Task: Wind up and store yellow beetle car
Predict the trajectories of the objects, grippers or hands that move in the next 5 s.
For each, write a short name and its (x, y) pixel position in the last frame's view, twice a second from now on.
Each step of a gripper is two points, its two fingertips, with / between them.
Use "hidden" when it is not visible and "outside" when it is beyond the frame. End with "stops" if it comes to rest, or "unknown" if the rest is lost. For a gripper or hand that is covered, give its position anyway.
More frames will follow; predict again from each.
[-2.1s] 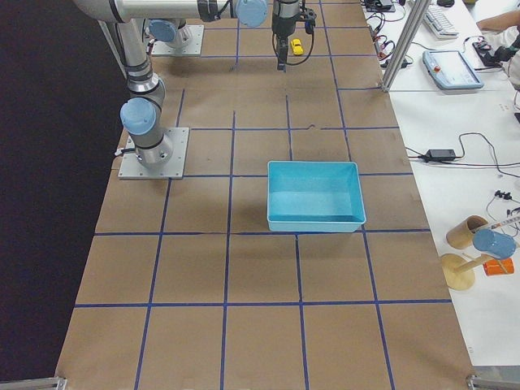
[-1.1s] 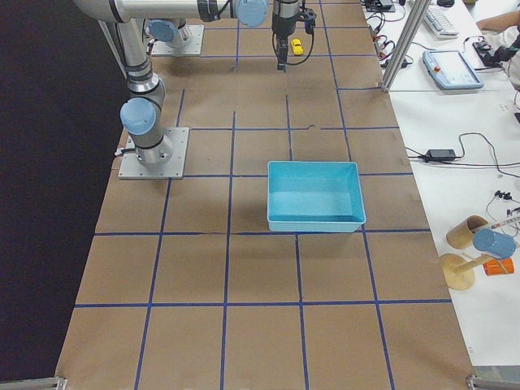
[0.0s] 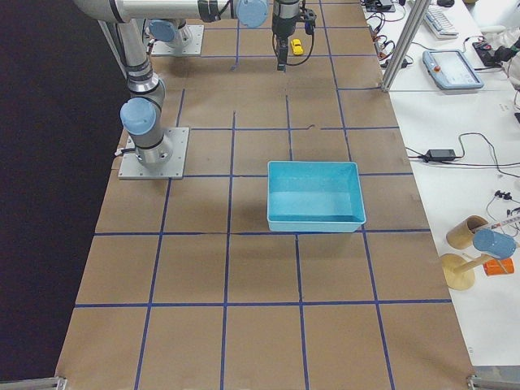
robot's left gripper: outside/(283, 2) outside/(290, 10) (306, 10)/(294, 18) (310, 24)/(294, 28) (311, 35)/(294, 36) (308, 39)/(292, 39) (306, 41)/(291, 41) (302, 43)/(292, 43) stops

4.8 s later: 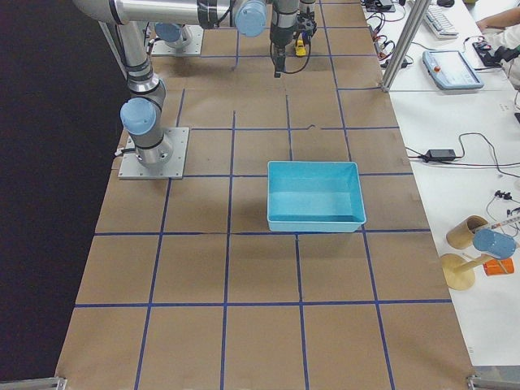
yellow beetle toy car: (300, 47) (300, 46) (300, 45) (300, 43) (300, 42) (300, 44) (301, 46) (301, 49) (305, 68) (308, 85) (309, 87)
robot's left gripper: (303, 44)/(296, 44) (302, 44)/(295, 44) (303, 43)/(296, 43) (303, 40)/(296, 40) (303, 40)/(296, 40) (303, 38)/(296, 38) (303, 38)/(296, 38) (309, 34)/(293, 34) (307, 19)/(292, 24) outside/(293, 8) outside/(290, 5)

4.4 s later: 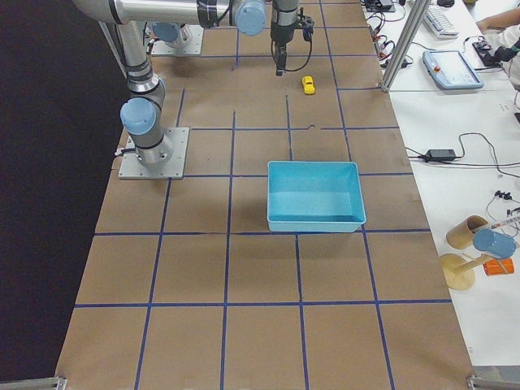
robot's left gripper: (300, 1)/(292, 10) outside/(290, 5) outside/(289, 5) outside/(287, 3) outside stops
robot's right gripper: (278, 58)/(279, 75) (277, 58)/(282, 74) (275, 58)/(292, 69) (270, 59)/(291, 67) (277, 60)/(299, 64) (291, 61)/(312, 62) (294, 70)/(313, 71) (297, 81)/(315, 81) (298, 85)/(317, 85) (301, 89)/(314, 88) (305, 86)/(314, 87)

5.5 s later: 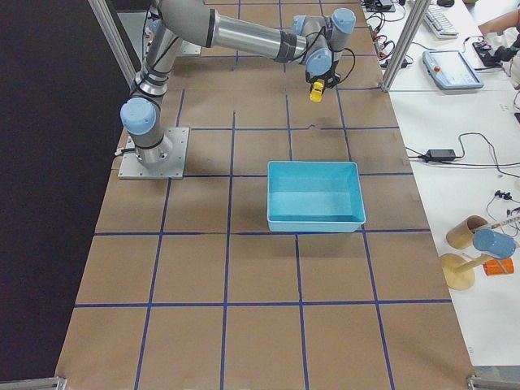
yellow beetle toy car: (317, 91) (321, 98) (322, 105) (313, 112) (309, 129) (316, 165) (316, 183) (311, 191) (305, 198) stops
robot's right gripper: (311, 90)/(321, 93) (319, 103)/(329, 107) (318, 96)/(328, 102) (309, 93)/(314, 102) (308, 122)/(308, 132) (319, 160)/(318, 170) (319, 184)/(320, 194) (312, 189)/(313, 200) (313, 192)/(313, 206) (319, 179)/(318, 199) (320, 130)/(320, 149)

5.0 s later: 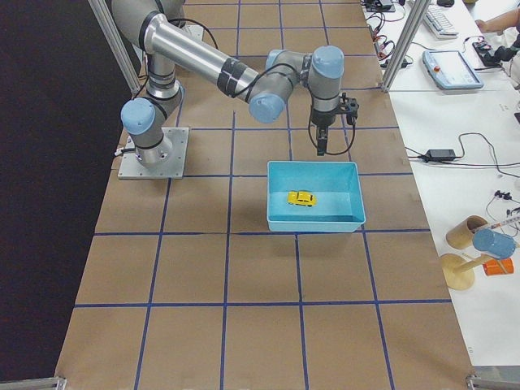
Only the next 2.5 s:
robot's right gripper: (321, 133)/(320, 153) (307, 90)/(308, 108) (292, 71)/(292, 88) (284, 61)/(284, 77) stops

